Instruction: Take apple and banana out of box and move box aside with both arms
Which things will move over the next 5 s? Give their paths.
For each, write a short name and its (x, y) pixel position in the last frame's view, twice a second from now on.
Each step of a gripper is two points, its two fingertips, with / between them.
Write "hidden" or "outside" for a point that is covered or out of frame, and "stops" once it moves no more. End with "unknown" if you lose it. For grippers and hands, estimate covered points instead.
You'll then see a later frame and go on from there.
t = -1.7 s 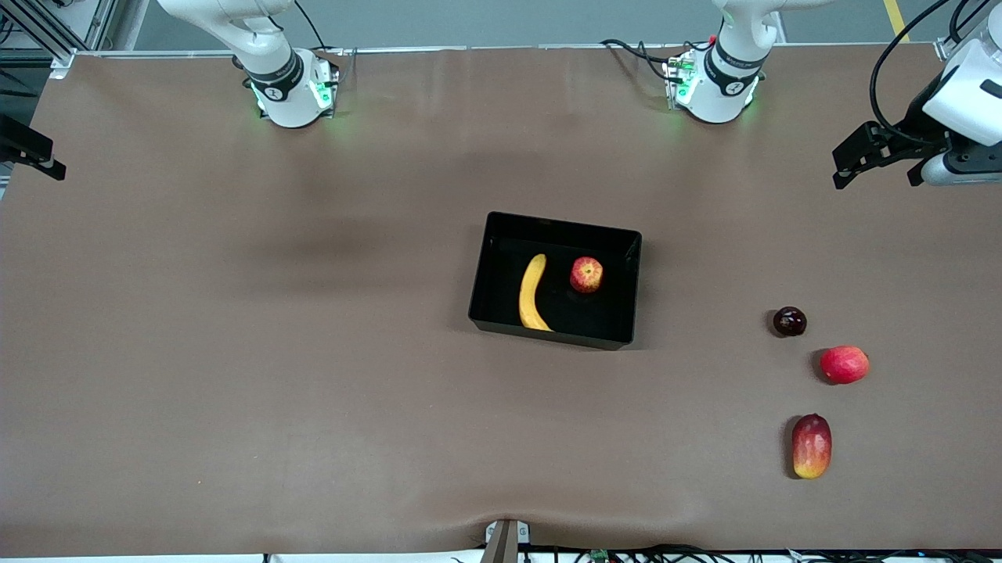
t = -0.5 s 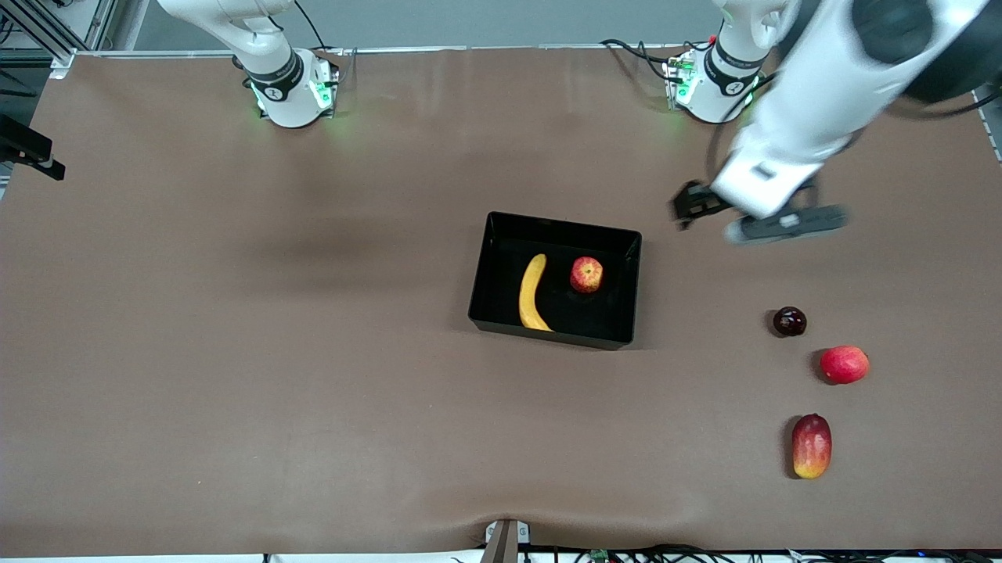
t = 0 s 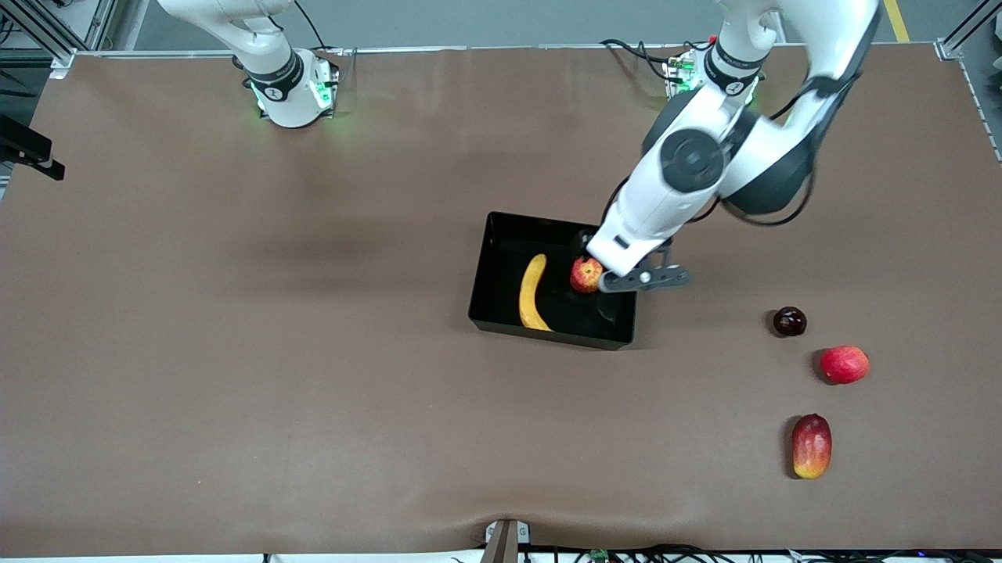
small red-yellow apple: (586, 275) hidden hidden hidden hidden hidden hidden (717, 332) (724, 342) (733, 351) (737, 354)
robot's left gripper: (583, 259)/(632, 256) (566, 275)/(610, 273) (559, 283)/(600, 278) (561, 278)/(601, 273) (568, 277)/(596, 272) (587, 284)/(619, 279) (650, 311)/(686, 305) (708, 331)/(740, 325) (711, 351)/(741, 343) (722, 359)/(750, 351) (721, 362)/(758, 350)
robot's right gripper: outside/(61, 174) outside/(61, 175) outside/(63, 177) outside/(67, 182) outside/(67, 182) (5, 191)/(72, 184) (25, 206)/(89, 200) stops

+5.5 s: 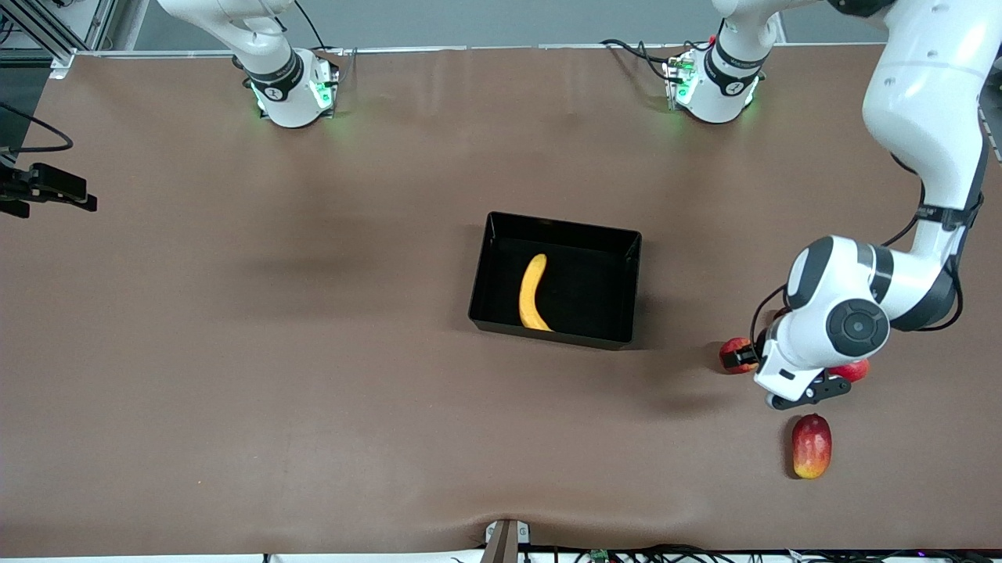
yellow banana: (532, 294) (532, 294) (532, 294) (532, 294) (532, 294) (532, 294) (533, 295) (537, 302) (567, 317) (615, 340) (692, 381)
robot's left gripper: (731, 358)/(775, 346) (686, 326)/(735, 322) (598, 287)/(647, 283) (518, 266)/(563, 267) (510, 275)/(553, 278) (498, 276)/(538, 280) (508, 278)/(537, 283) (516, 282)/(532, 284) (522, 280)/(540, 282) (591, 305)/(610, 309) (679, 337)/(698, 347)
robot's right gripper: (30, 211)/(93, 205) (30, 211)/(93, 205) (30, 211)/(93, 205) (31, 212)/(94, 206) (35, 212)/(97, 208) (37, 213)/(100, 208) (37, 214)/(99, 209) (61, 222)/(118, 217) (144, 242)/(199, 243) (264, 266)/(314, 267) (364, 281)/(411, 285)

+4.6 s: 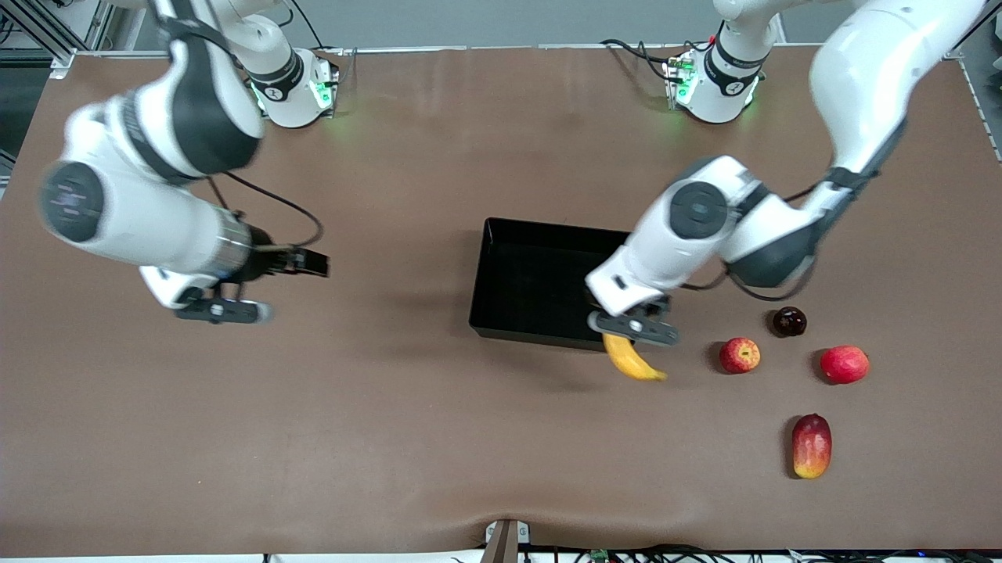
yellow banana: (625, 346) (700, 385) (736, 397) (767, 409) stops
black rectangular box: (556, 285) (556, 285) (556, 285) (556, 285) (549, 285) (497, 290) (392, 289) (271, 279) (210, 265) (218, 259) (227, 260)
robot's left gripper: (601, 310)/(620, 314) (688, 339)/(706, 349) (759, 353)/(772, 369) (783, 371)/(794, 388) (780, 382)/(791, 398) (773, 380)/(788, 403) (778, 376)/(806, 415) (797, 359)/(834, 398) (783, 331)/(836, 356) (807, 308)/(868, 317) (848, 287)/(916, 292)
robot's right gripper: (274, 269)/(324, 271) (375, 280)/(422, 285) (437, 284)/(480, 288) (464, 286)/(497, 288) (477, 292)/(479, 292) (420, 292)/(422, 292) (303, 294)/(304, 295) (178, 288)/(180, 288) (120, 277)/(122, 277) (155, 264)/(156, 264) (137, 270)/(155, 270)

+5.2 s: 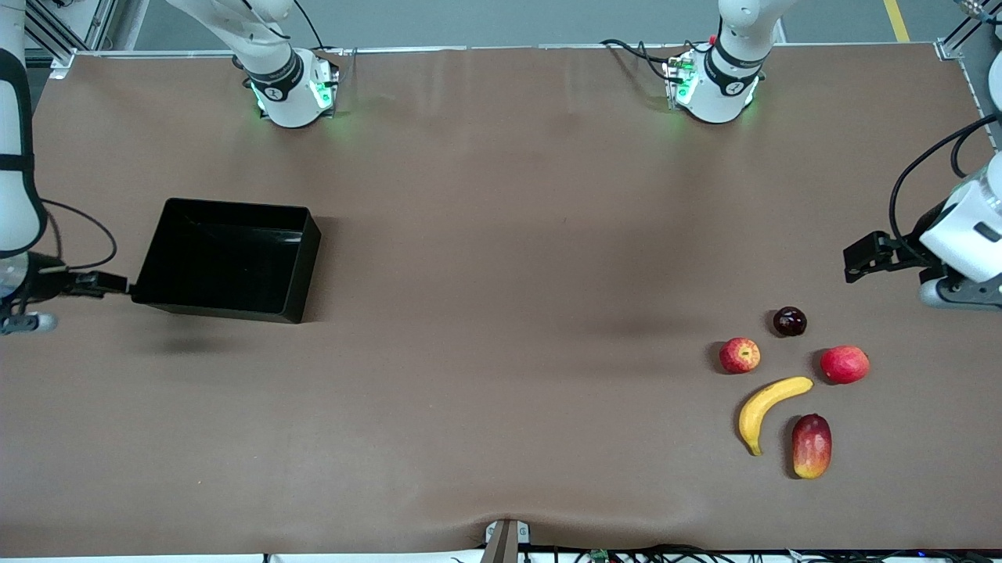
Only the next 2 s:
robot's left gripper: (849, 278)/(917, 282) (860, 253)/(931, 251) (835, 207)/(907, 206) (845, 192)/(917, 193) (830, 190)/(898, 194)
robot's right gripper: (103, 292)/(134, 290) (75, 349)/(128, 335) (47, 249)/(107, 243) (10, 163)/(78, 156) (13, 173)/(81, 167)

